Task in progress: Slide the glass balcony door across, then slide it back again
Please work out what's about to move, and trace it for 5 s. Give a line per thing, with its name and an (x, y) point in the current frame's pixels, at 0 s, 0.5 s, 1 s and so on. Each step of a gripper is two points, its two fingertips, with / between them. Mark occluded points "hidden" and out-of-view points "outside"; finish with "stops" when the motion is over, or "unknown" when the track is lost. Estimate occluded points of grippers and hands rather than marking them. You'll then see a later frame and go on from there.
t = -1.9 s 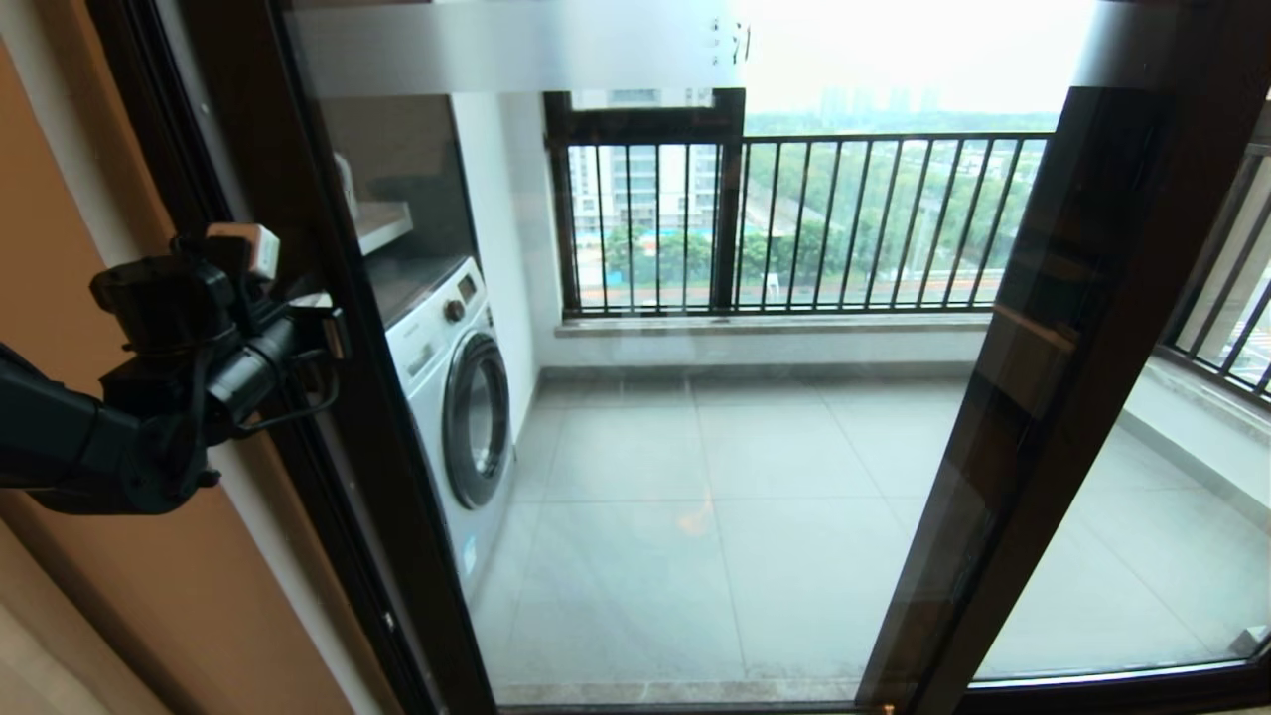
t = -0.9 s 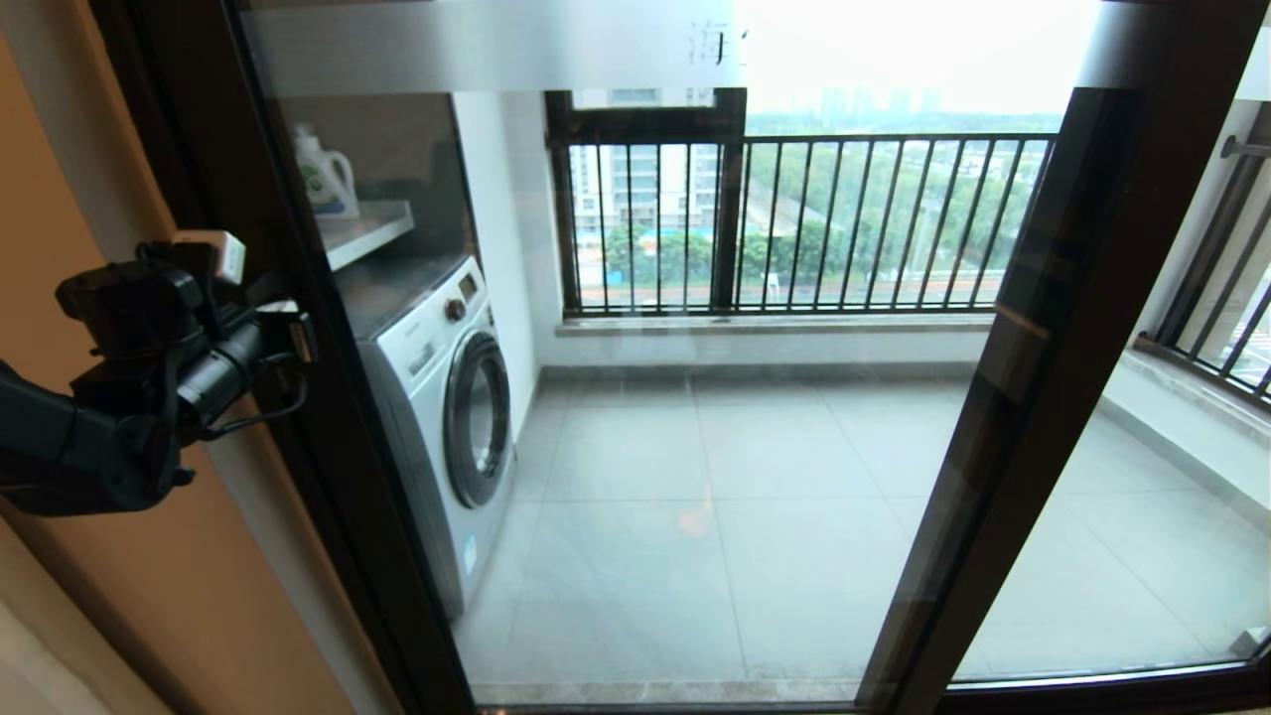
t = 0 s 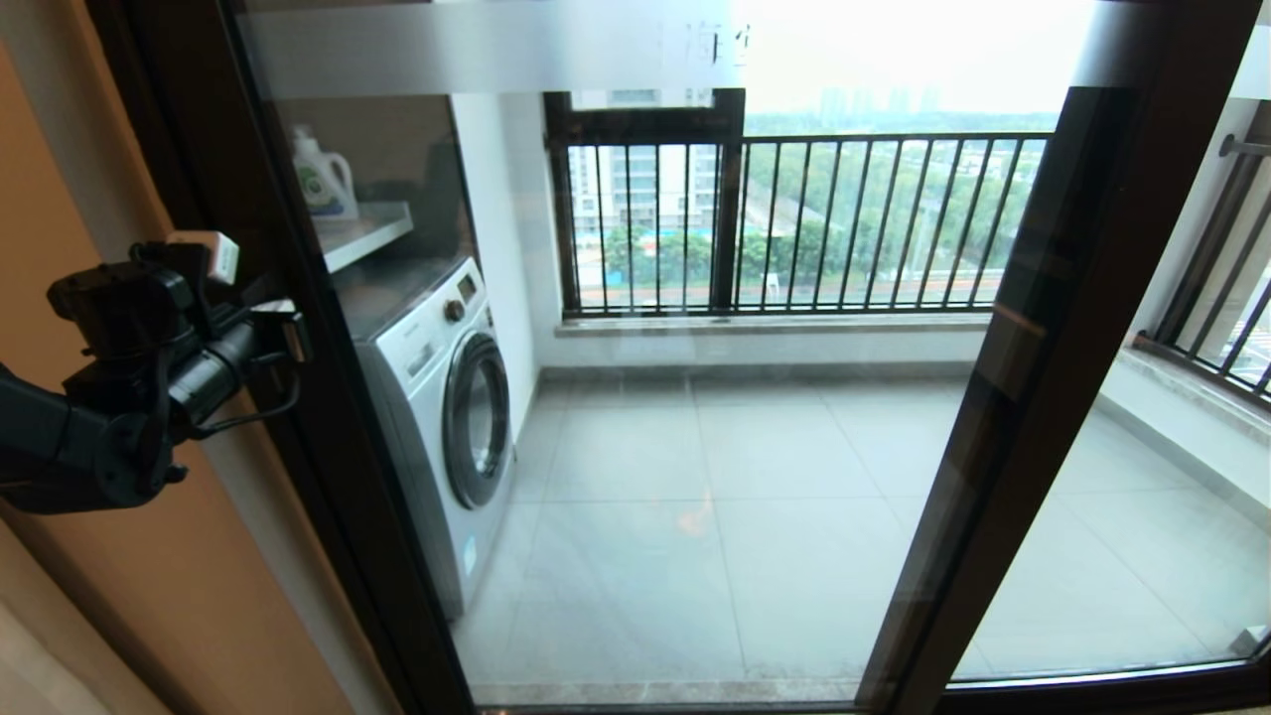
black robot gripper: (288, 302)/(298, 316) (278, 302)/(285, 316) (270, 306)/(278, 320) (238, 299)/(246, 313) (202, 325)/(210, 337) (216, 345)/(221, 356) (230, 358)/(236, 370) (241, 363)/(249, 377) (255, 358)/(266, 372) (277, 351)/(289, 365) (282, 340)/(294, 352)

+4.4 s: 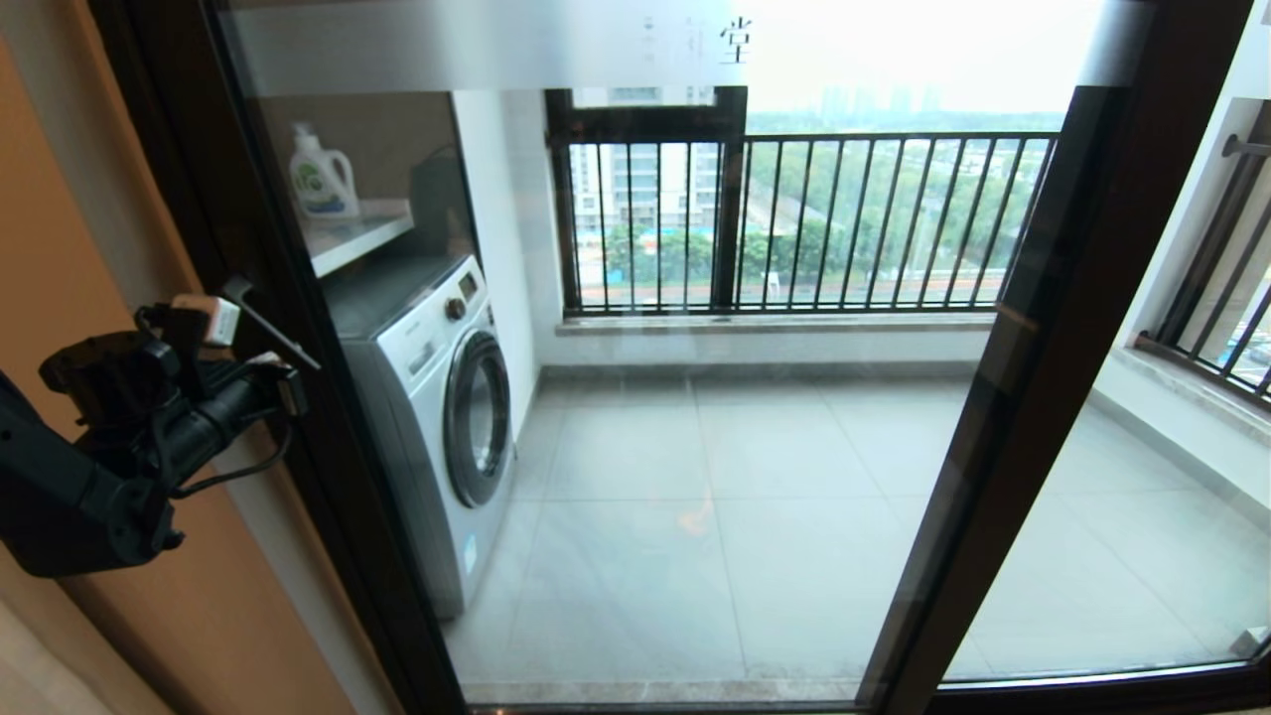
black robot gripper: (276, 353)/(288, 367) (281, 342)/(293, 355) (286, 331)/(298, 342) (292, 322)/(303, 332) (288, 322)/(297, 333) (287, 308)/(295, 320) (288, 279)/(296, 292) (289, 250)/(297, 264) (296, 254)/(304, 267) (311, 297)/(319, 309) (319, 332)/(326, 344)

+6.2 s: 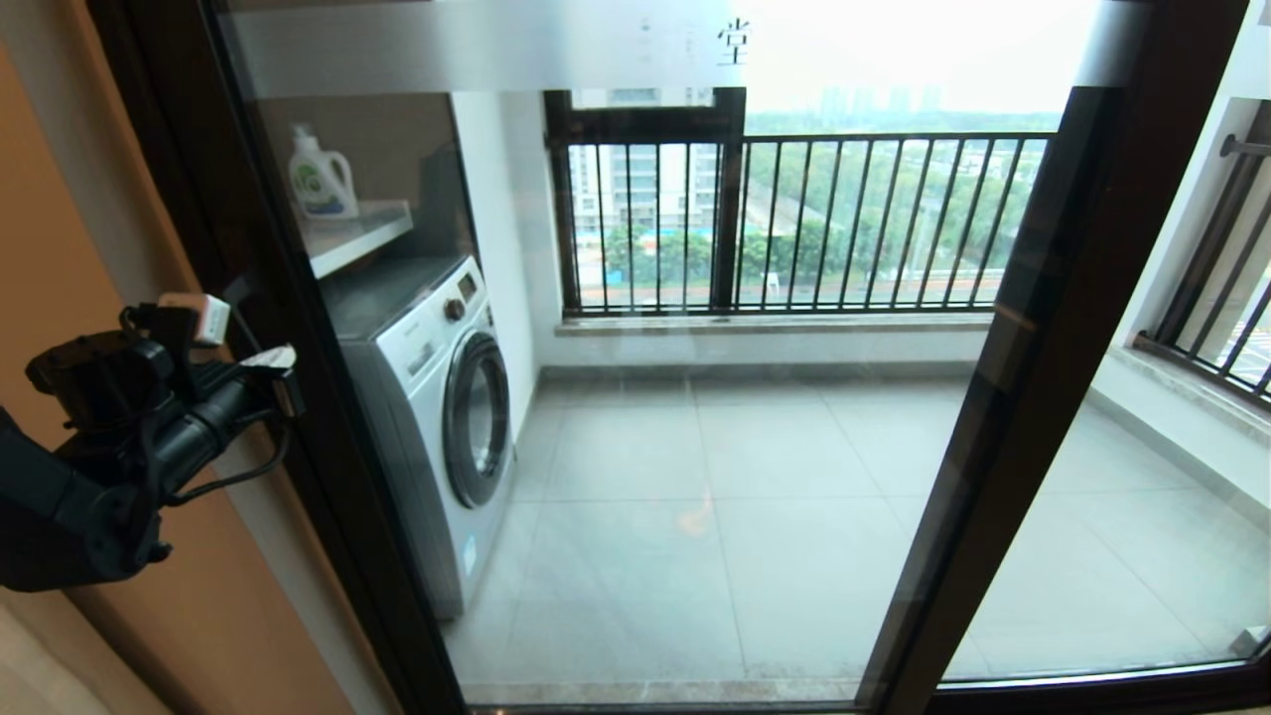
black robot gripper: (288, 348)/(294, 360) (280, 346)/(286, 358) (264, 342)/(270, 354) (232, 312)/(239, 324) (204, 288)/(212, 300) (201, 295)/(209, 307) (210, 285)/(218, 299) stops

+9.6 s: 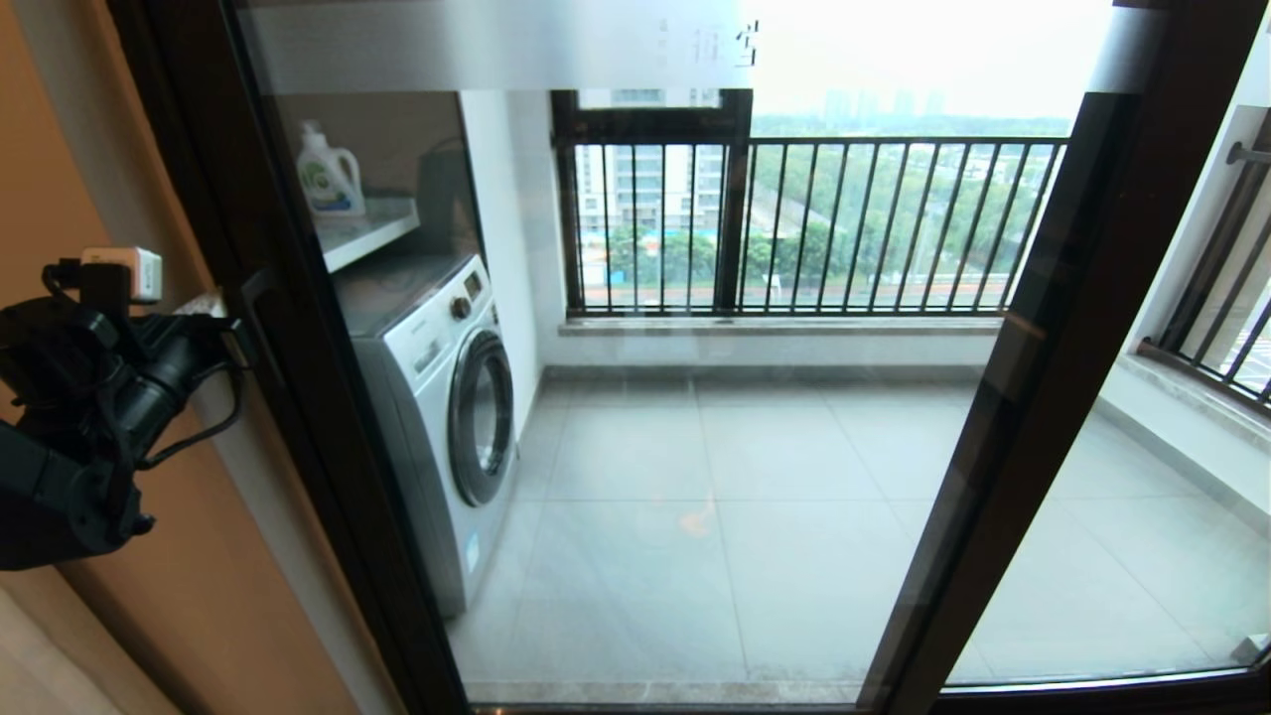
sliding glass door: (699, 334) (742, 335) (822, 339) (909, 343) (967, 348) (999, 350) (1023, 352) (1024, 352) (1026, 352) (1029, 352) (1039, 352)
black robot gripper: (218, 292)/(226, 306) (274, 291)/(283, 305) (359, 291)/(368, 306) (395, 289)/(403, 303) (403, 269)/(411, 283) (459, 248)/(467, 262) (519, 236)/(528, 250) (591, 251)/(600, 265) (663, 266)/(673, 280) (713, 276)/(723, 290) (741, 271)/(750, 285)

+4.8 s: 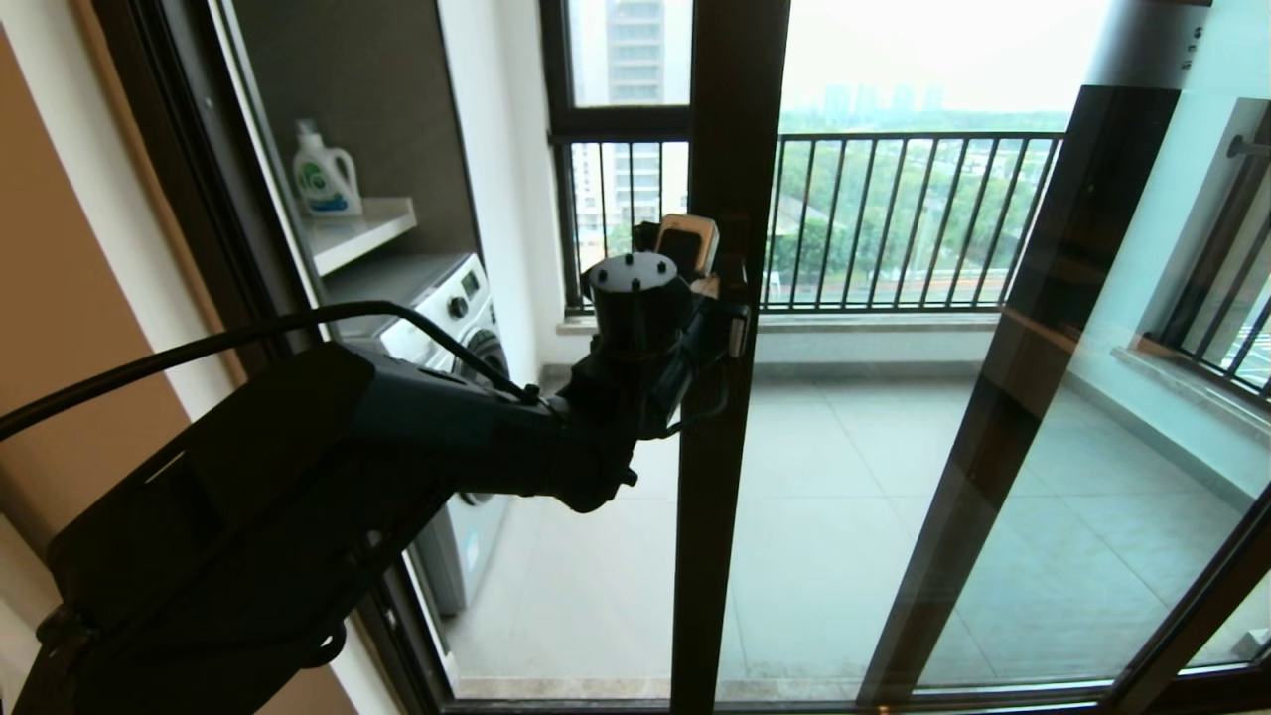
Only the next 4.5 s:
sliding glass door: (1033, 352) (1050, 354) (1064, 355) stops
black robot gripper: (717, 276)/(727, 290) (770, 265)/(778, 279) (737, 272)/(747, 286) (495, 220)/(506, 232) outside outside outside outside outside outside

